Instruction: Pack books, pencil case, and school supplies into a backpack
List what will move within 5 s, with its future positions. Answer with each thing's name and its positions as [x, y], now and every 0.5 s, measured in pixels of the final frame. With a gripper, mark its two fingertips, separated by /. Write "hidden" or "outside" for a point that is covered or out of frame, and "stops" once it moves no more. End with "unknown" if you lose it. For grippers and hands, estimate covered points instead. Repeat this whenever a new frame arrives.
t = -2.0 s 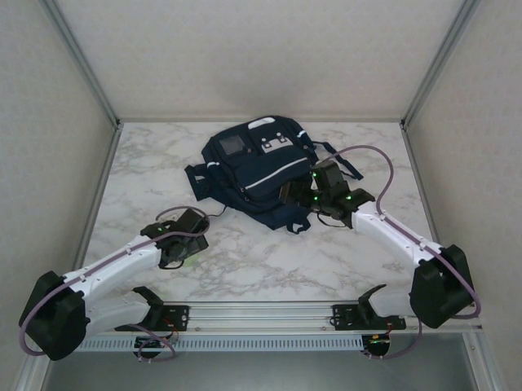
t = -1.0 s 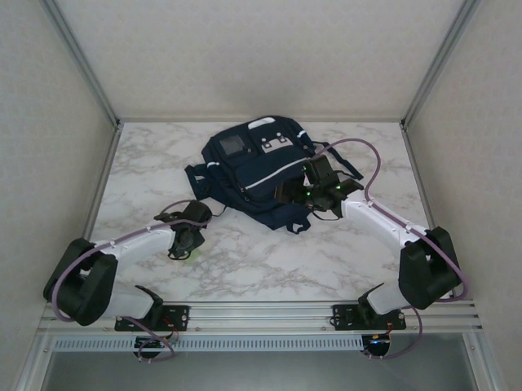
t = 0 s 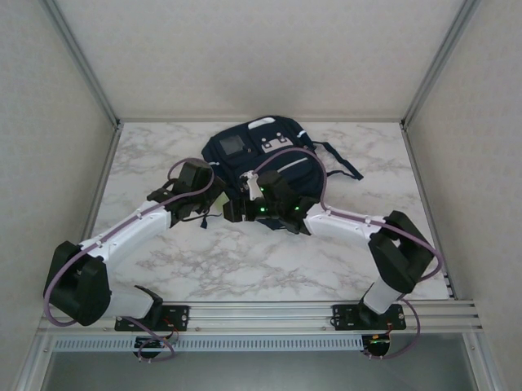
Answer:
pale green note pad: [219, 201] [219, 202] [268, 187] [303, 176] hidden hidden [286, 181] hidden hidden [277, 178] hidden
left gripper: [223, 191]/[215, 201] [223, 191]/[215, 201] [252, 176]/[247, 188] [277, 169]/[274, 182] [287, 182]/[281, 190] [280, 178]/[275, 182] [276, 168]/[272, 172] [274, 167]/[270, 170] [275, 167]/[271, 170] [268, 162]/[265, 169] [246, 163]/[238, 177]
right gripper: [226, 218]/[225, 204] [223, 208]/[223, 198] [268, 195]/[271, 188] [306, 190]/[311, 185] [321, 204]/[324, 198] [309, 201]/[312, 194] [287, 192]/[290, 185] [278, 180]/[282, 172] [280, 174]/[284, 164] [288, 185]/[294, 171] [290, 202]/[297, 187]

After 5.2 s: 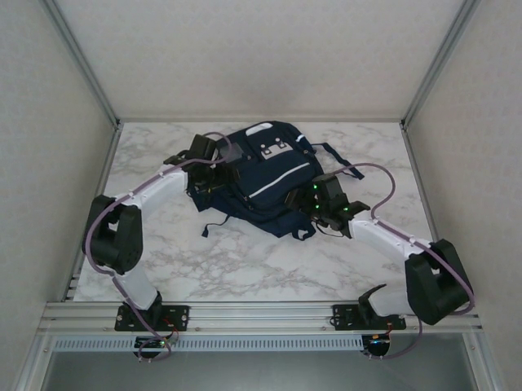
left gripper: [236, 171]/[220, 188] [230, 181]/[214, 194] [235, 191]/[228, 196] [238, 191]/[231, 197] [238, 191]/[232, 197] [241, 191]/[234, 197] [237, 192]/[231, 198] [237, 192]/[230, 198] [228, 192]/[222, 197] [220, 191]/[214, 196] [221, 182]/[214, 187]
right gripper: [287, 204]/[294, 191] [284, 198]/[290, 186] [286, 175]/[291, 165] [271, 189]/[271, 181] [251, 198]/[249, 191] [250, 201]/[247, 195] [270, 203]/[268, 196] [262, 209]/[260, 202] [262, 214]/[261, 208] [263, 219]/[261, 213] [276, 210]/[274, 203]

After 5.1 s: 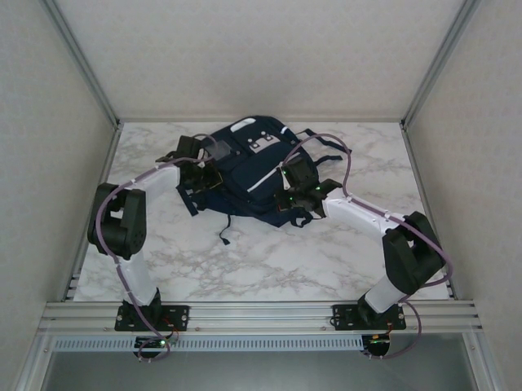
navy blue backpack: [252, 169] [252, 169] [252, 169] [251, 169] [251, 169] [247, 171] [241, 173] [235, 176] [230, 178] stops
left gripper: [221, 180]/[214, 186] [227, 180]/[206, 202] [234, 185]/[219, 202] [241, 190]/[231, 201] [249, 195]/[244, 201] [232, 194]/[227, 200] [232, 192]/[222, 208] [232, 190]/[218, 215] [231, 189]/[214, 222] [224, 189]/[213, 224] [225, 187]/[215, 222]
right gripper: [279, 208]/[277, 201] [271, 207]/[269, 200] [279, 205]/[277, 199] [287, 204]/[284, 198] [294, 202]/[292, 196] [306, 186]/[303, 181] [293, 194]/[290, 189] [281, 203]/[278, 198] [272, 208]/[269, 203] [278, 198]/[275, 193] [277, 184]/[274, 179]

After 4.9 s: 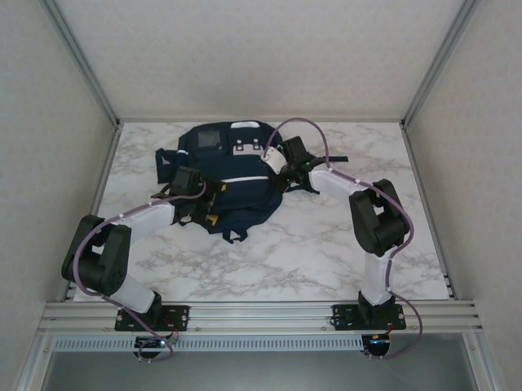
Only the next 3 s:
left gripper: [225, 187]/[214, 222] [224, 186]/[215, 221] [218, 187]/[206, 218] [195, 182]/[185, 194] [174, 185]/[179, 188] [154, 191]/[176, 187] [134, 196]/[173, 185]
right gripper: [278, 186]/[275, 181] [275, 177]/[272, 172] [282, 175]/[280, 168] [320, 198]/[319, 184] [331, 199]/[342, 189] [336, 196]/[361, 192] [340, 192]/[380, 194]

